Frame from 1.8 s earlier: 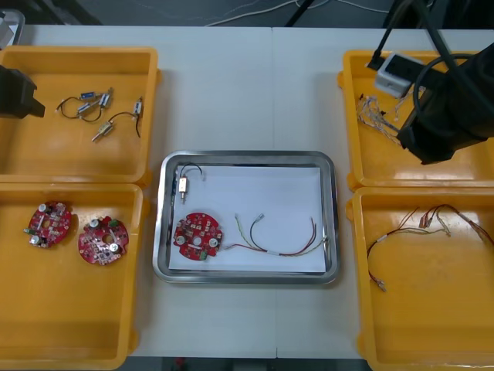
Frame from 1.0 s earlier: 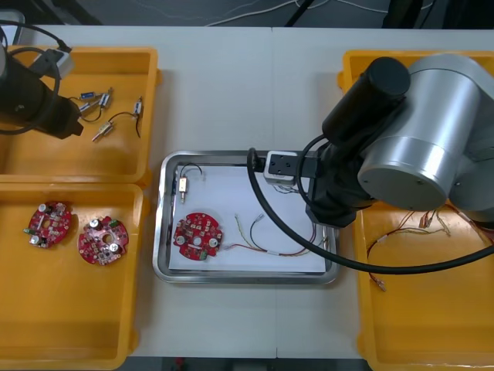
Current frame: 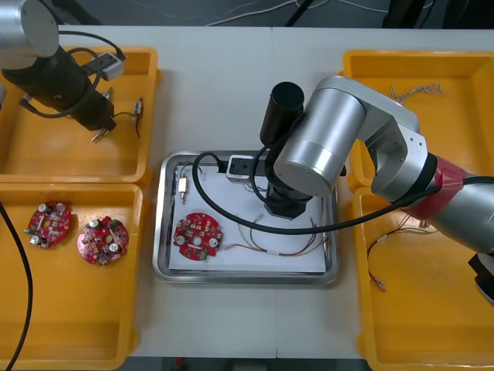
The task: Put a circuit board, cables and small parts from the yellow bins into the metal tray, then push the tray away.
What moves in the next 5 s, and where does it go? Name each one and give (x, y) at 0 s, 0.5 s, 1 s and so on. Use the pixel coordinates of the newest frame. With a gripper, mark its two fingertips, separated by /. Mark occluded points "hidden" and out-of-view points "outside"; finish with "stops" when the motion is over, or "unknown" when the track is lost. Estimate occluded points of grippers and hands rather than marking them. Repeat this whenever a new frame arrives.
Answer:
small metal solenoid with black lead: (107, 128) (107, 128) (107, 128) (107, 128) (108, 129) (101, 125) (84, 110) (78, 99) (120, 117) (144, 145) (159, 164)
robot's left gripper: (113, 127)/(97, 115) (110, 129)/(94, 117) (115, 134)/(99, 122) (120, 132)/(108, 124) (117, 128)/(112, 125) (113, 125)/(109, 121) (87, 118)/(83, 115) (87, 93)/(81, 89) (129, 115)/(122, 114) (154, 142)/(146, 141) (155, 168)/(148, 169)
robot's right gripper: (278, 195)/(278, 195) (274, 196)/(274, 194) (273, 207)/(277, 184) (281, 189)/(287, 165) (302, 174)/(313, 151) (348, 166)/(370, 151) (405, 180)/(431, 175) (450, 189)/(480, 188) (469, 202)/outside (469, 204)/outside (469, 209)/outside

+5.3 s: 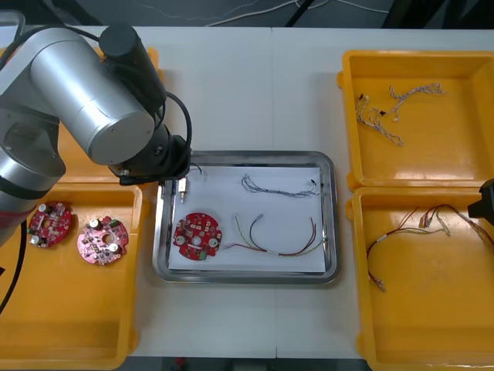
small metal solenoid with black lead: (164, 172) (177, 177) (187, 181) (198, 184) (205, 189) stops
robot's left gripper: (170, 173)/(162, 173) (184, 168)/(177, 168) (193, 173)/(187, 173) (203, 180)/(196, 181) (209, 186)/(202, 186) (215, 186)/(196, 186) (211, 179)/(185, 181) (199, 148)/(171, 152) (136, 121)/(108, 121) (69, 135)/(41, 141) (42, 154)/(12, 158)
robot's right gripper: (469, 214)/outside (469, 214)/outside (469, 214)/outside (469, 214)/outside (469, 214)/outside (469, 214)/outside (464, 215)/outside (424, 198)/(452, 197) (353, 212)/(377, 200) (303, 231)/(322, 211) (263, 258)/(275, 233)

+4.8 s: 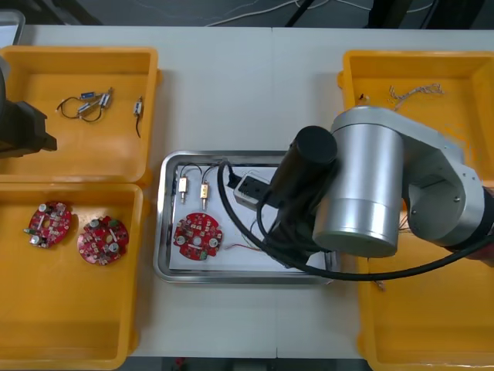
twisted grey-white cable: (280, 188) (280, 188) (280, 188) (283, 185) (287, 182) (291, 178) (292, 160) (290, 132) (286, 107) (283, 86) (282, 71)
small metal solenoid with black lead: (205, 189) (205, 189) (205, 189) (208, 184) (213, 177) (218, 170) (220, 152) (220, 128) (218, 105) (217, 89) (217, 75)
small metal solenoid with black lead: (184, 183) (184, 183) (184, 183) (187, 179) (192, 171) (196, 163) (199, 146) (199, 122) (197, 100) (196, 86) (196, 73)
metal tray with white liner: (246, 217) (246, 217) (246, 217) (248, 214) (251, 208) (254, 202) (255, 182) (256, 154) (253, 128) (254, 106) (255, 91)
round red circuit board: (198, 236) (198, 236) (198, 236) (199, 231) (203, 223) (206, 214) (208, 195) (211, 169) (209, 144) (212, 126) (214, 111)
multicoloured wire harness: (276, 240) hidden (276, 240) (276, 238) (278, 233) (280, 228) (281, 208) (282, 178) (279, 150) (280, 126) (281, 110)
robot's left gripper: (54, 146)/(24, 152) (33, 161)/(3, 160) (33, 161)/(3, 160) (32, 162)/(1, 160) stops
robot's right gripper: (276, 249)/(290, 225) (252, 269)/(261, 244) (251, 286)/(256, 259) (251, 293)/(255, 266) (248, 285)/(252, 265) (249, 275)/(250, 267) (254, 242)/(254, 235) (256, 215)/(257, 209) (255, 183)/(255, 177) (263, 157)/(262, 151) (261, 139)/(261, 134)

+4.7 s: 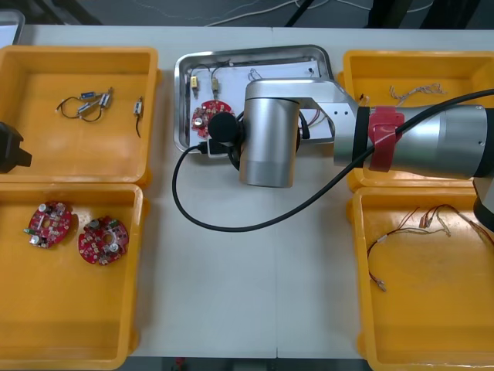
twisted grey-white cable: (282, 78) (282, 66) (282, 55) (282, 55) (282, 55) hidden (282, 55) stops
small metal solenoid with black lead: (216, 83) (217, 70) (218, 57) stops
small metal solenoid with black lead: (195, 80) (197, 68) (198, 55) stops
metal tray with white liner: (254, 97) (255, 86) (256, 75) stops
round red circuit board: (213, 119) (214, 106) (215, 94) stops
multicoloured wire harness: (281, 117) (281, 106) (281, 94) (281, 94) (281, 94) (281, 94) hidden (281, 94) stops
robot's right gripper: (264, 149)/(264, 143) (258, 133)/(258, 128) (261, 122)/(261, 117) (260, 134)/(260, 111) (267, 135)/(266, 111) (263, 138)/(269, 112) (297, 155)/(315, 133) (347, 176)/(372, 162) (392, 197)/(421, 192) (427, 207)/(457, 207) (467, 221)/outside

